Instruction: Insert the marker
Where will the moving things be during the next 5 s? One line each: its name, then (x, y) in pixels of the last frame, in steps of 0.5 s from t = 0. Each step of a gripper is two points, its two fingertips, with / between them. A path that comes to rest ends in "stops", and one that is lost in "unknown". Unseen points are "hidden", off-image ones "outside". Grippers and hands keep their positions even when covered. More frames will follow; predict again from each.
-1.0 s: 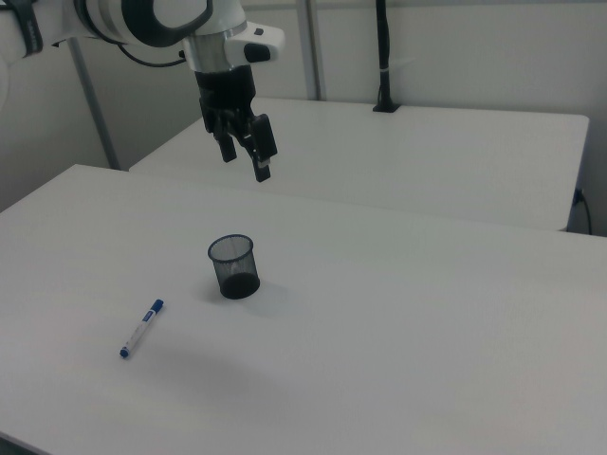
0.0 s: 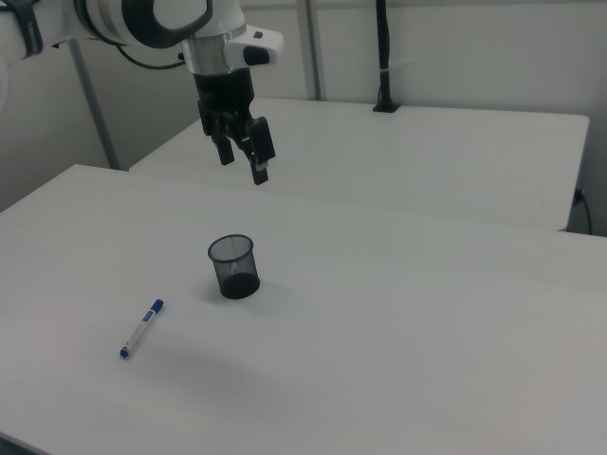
blue and white marker: (142, 328) (142, 328) (142, 328) (142, 328) (142, 328) (142, 328) (142, 328) (142, 327) (143, 326) (143, 324) (171, 266)
gripper: (261, 182)/(231, 164) (260, 183)/(227, 167) (239, 204)/(201, 188) (206, 236)/(164, 222) (180, 257)/(138, 247) (181, 278)/(141, 270) (173, 307)/(132, 303) (167, 321)/(139, 319) (159, 318)/(151, 317) (159, 317)/(152, 316) (169, 253)/(161, 251)

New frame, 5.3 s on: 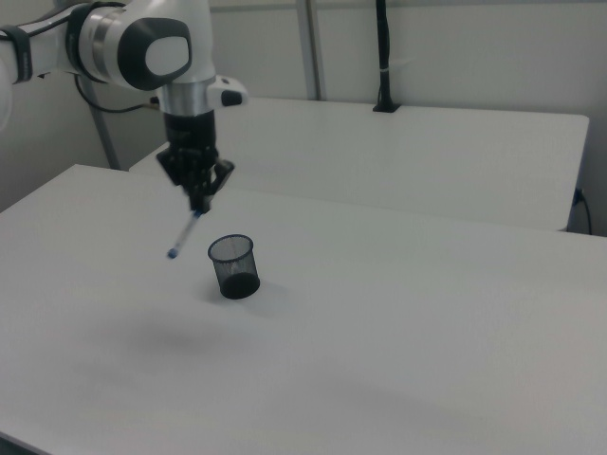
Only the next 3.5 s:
blue and white marker: (191, 225) (224, 205) (237, 205) (236, 220) (235, 234) (233, 246) (231, 258) (231, 259)
gripper: (207, 211)/(199, 209) (249, 185)/(243, 182) (246, 189)/(241, 185) (240, 217)/(235, 214) (246, 218)/(241, 215) (246, 221)/(240, 218) (248, 227)/(236, 220) (227, 229)/(202, 220)

